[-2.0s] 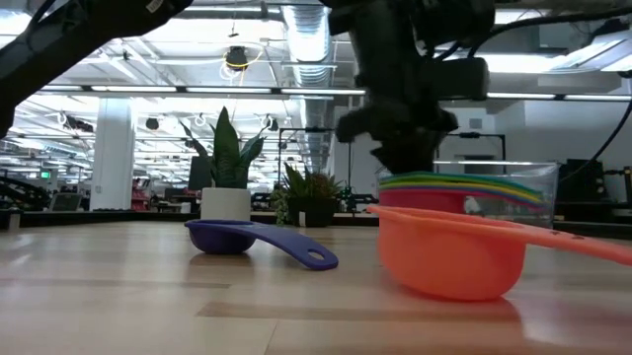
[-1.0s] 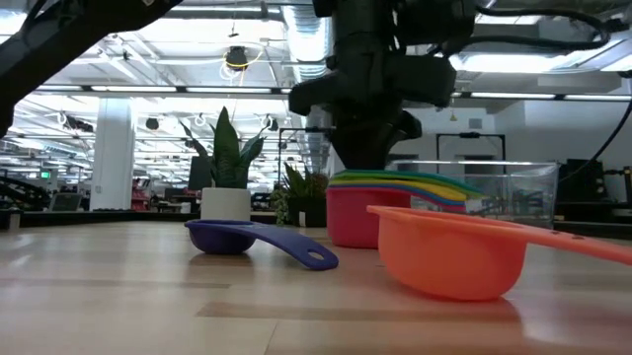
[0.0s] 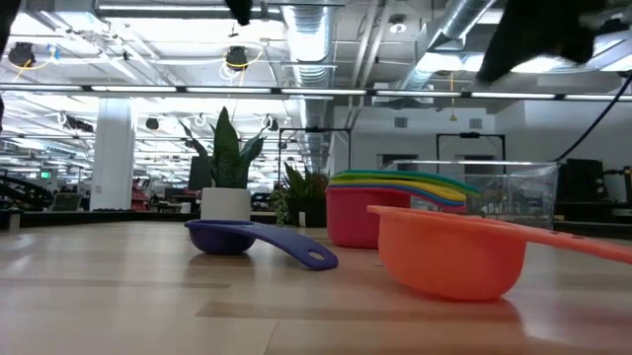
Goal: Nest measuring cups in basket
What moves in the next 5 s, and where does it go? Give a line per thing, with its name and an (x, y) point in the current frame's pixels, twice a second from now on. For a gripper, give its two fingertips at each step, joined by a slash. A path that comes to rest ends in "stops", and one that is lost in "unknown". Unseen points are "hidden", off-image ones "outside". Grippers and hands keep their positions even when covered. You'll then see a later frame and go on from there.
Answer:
robot's left gripper: (245, 26)/(245, 26) (192, 85)/(192, 85) (283, 173)/(283, 173) (361, 204)/(361, 204) (404, 184)/(404, 184) (395, 190)/(395, 190) (400, 214)/(400, 214) (395, 198)/(395, 198) (338, 171)/(338, 171) (377, 127)/(375, 127) (489, 66)/(457, 63)
robot's right gripper: (481, 84)/(481, 85) (465, 190)/(465, 190) (459, 189)/(460, 189) (455, 188)/(456, 188) (443, 184)/(443, 184) (445, 185)/(446, 185) (442, 184)/(442, 184) (449, 185)/(450, 186) (476, 119)/(477, 120) outside outside

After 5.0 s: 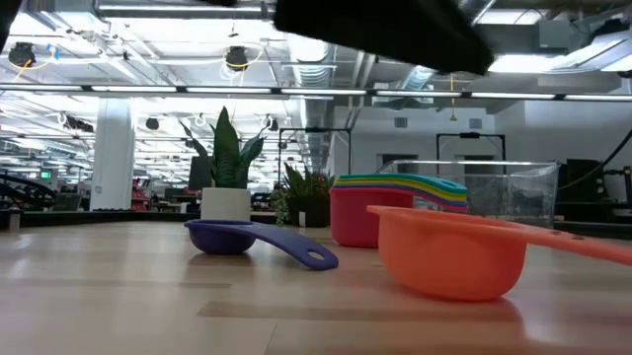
orange measuring cup: (472, 250) (472, 250) (469, 236) (446, 191) (376, 93) (370, 99) (341, 95) (375, 89) (397, 105) (404, 152) (402, 154)
robot's left gripper: (489, 66)/(457, 63) (481, 125)/(431, 149) (409, 239)/(344, 273) (405, 181)/(402, 183) (317, 117)/(317, 117) (333, 95)/(333, 95) (295, 121)/(295, 121) (340, 107)/(340, 107) (343, 143)/(343, 143) (354, 172)/(354, 172) (352, 173)/(352, 174)

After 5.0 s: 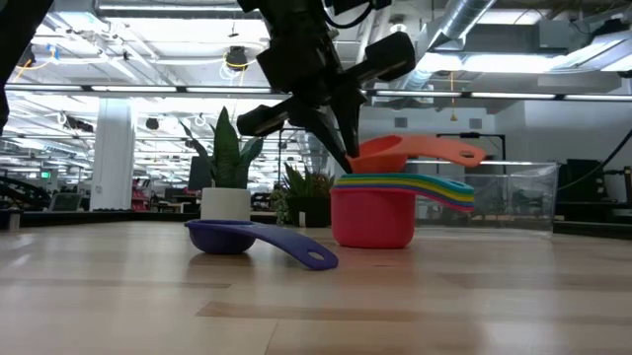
orange measuring cup: (402, 154) (402, 153) (401, 152) (400, 150) (400, 161) (400, 175) (400, 180) stops
robot's left gripper: (352, 173)/(352, 174) (352, 173)/(351, 173) (358, 168)/(355, 169) (351, 167)/(348, 168) (347, 166)/(344, 167) (353, 162)/(337, 168) (358, 143)/(339, 152) (260, 136)/(242, 135) (206, 171)/(182, 165) (211, 211)/(186, 214) (212, 212)/(195, 213)
robot's right gripper: outside outside outside outside outside outside outside (528, 19)/(528, 23) (528, 61)/(529, 64) stops

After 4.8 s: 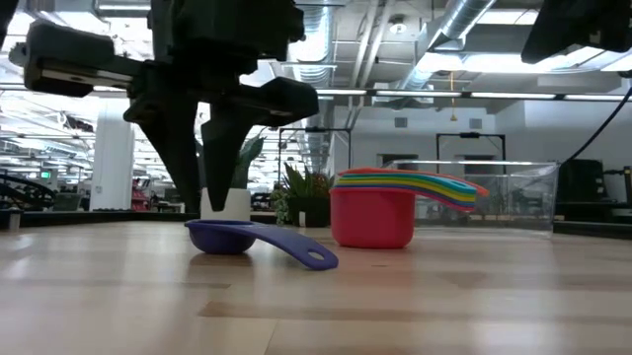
purple measuring cup: (255, 241) (254, 238) (254, 235) (256, 231) (263, 236) (268, 240) (268, 240) (268, 240) (267, 240) (314, 139) (372, 131)
robot's left gripper: (212, 212)/(195, 213) (222, 211)/(207, 213) (215, 212)/(201, 214) (200, 245)/(186, 247) (217, 227)/(205, 230) (233, 225)/(221, 229) (233, 228)/(221, 231) (230, 228)/(219, 232) (221, 246)/(211, 249) (254, 163)/(253, 163) (348, 143)/(348, 143)

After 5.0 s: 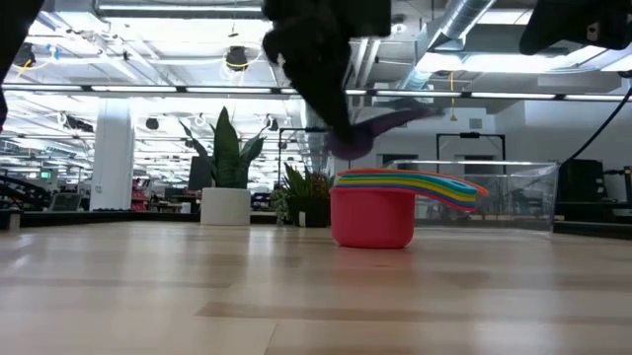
purple measuring cup: (372, 131) (394, 144) (396, 161) (402, 173) (403, 176) (403, 176) (403, 176) (402, 175) (400, 175) (397, 175) (394, 175)
robot's left gripper: (348, 143)/(348, 143) (369, 160)/(369, 160) (372, 155)/(372, 155) (369, 157)/(369, 158) (341, 150)/(337, 148) (360, 139)/(359, 136) (279, 117)/(277, 115) (305, 138)/(302, 140) (364, 142)/(363, 142) (367, 187)/(367, 187) (412, 184)/(412, 184)
robot's right gripper: (526, 50)/(527, 54) (532, 49)/(533, 53) (538, 47)/(539, 51) (538, 46)/(538, 51) (518, 124)/(519, 125) (490, 176)/(490, 176) (453, 174)/(453, 174) (442, 174)/(442, 174) (440, 194)/(441, 194) (440, 192)/(441, 192) (453, 196)/(453, 196)

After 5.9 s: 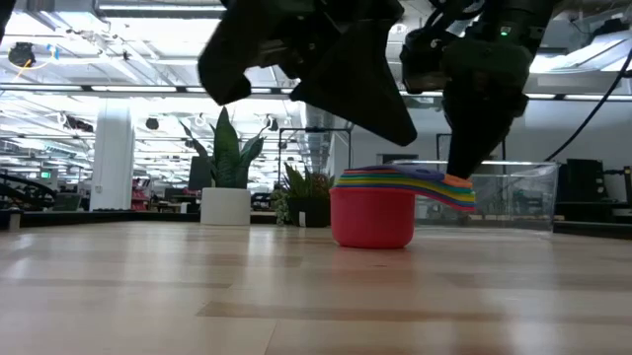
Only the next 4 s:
purple measuring cup: (389, 175) (393, 175) (399, 175) stops
robot's left gripper: (410, 143)/(410, 143) (398, 174)/(398, 174) (415, 169)/(415, 169) (407, 177)/(407, 177) (411, 177)/(411, 177) (379, 153)/(379, 153) (182, 123)/(182, 123) (144, 108)/(144, 108) (170, 98)/(170, 98)
robot's right gripper: (455, 186)/(455, 187) (468, 105)/(469, 107) (484, 29)/(484, 31) (483, 28)/(483, 31) (482, 27)/(482, 29) (485, 16)/(486, 20) outside (563, 100)/(565, 103) (522, 188)/(524, 192)

